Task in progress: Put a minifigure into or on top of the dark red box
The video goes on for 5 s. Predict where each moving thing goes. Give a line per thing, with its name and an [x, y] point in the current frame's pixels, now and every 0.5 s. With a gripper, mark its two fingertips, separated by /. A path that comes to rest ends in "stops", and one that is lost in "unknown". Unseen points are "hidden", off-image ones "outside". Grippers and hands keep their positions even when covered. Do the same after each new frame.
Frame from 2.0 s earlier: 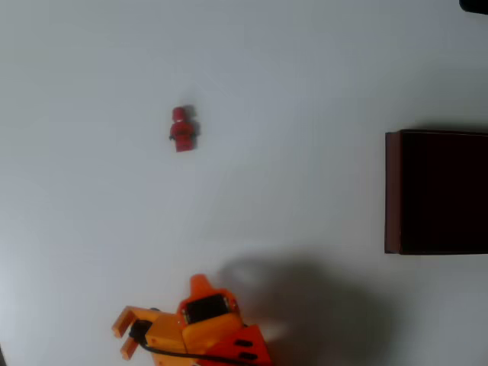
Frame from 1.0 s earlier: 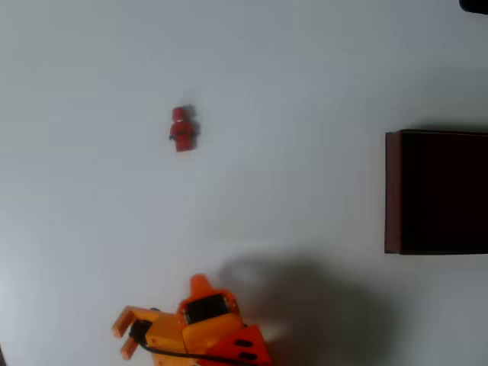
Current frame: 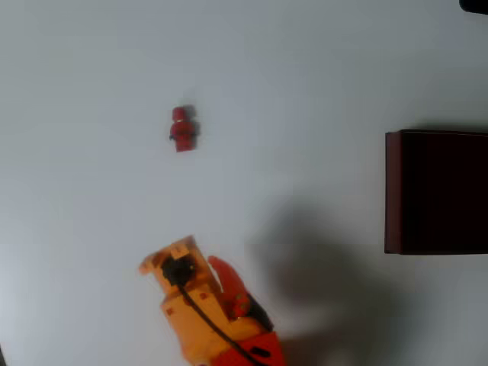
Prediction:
gripper: [202, 266]/[207, 263] [187, 253]/[221, 248] [187, 236]/[227, 234] [165, 209]/[203, 208] [170, 185]/[207, 184] [164, 168]/[201, 166] [169, 161]/[205, 158] [166, 154]/[199, 151] [167, 150]/[195, 147] [166, 146]/[180, 145] [166, 148]/[175, 147]

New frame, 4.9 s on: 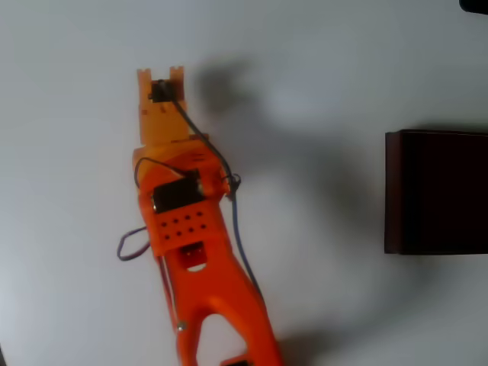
red minifigure: hidden hidden hidden [355, 227] hidden hidden hidden hidden [451, 212] stops
gripper: [166, 146]/[175, 145] [190, 168]/[199, 165] [282, 242]/[292, 240] [391, 243]/[401, 241] [447, 225]/[456, 224] [427, 219]/[457, 210] [295, 222]/[316, 207] [216, 241]/[222, 230] [207, 269]/[207, 269] [194, 284]/[194, 284] [190, 286]/[189, 286]

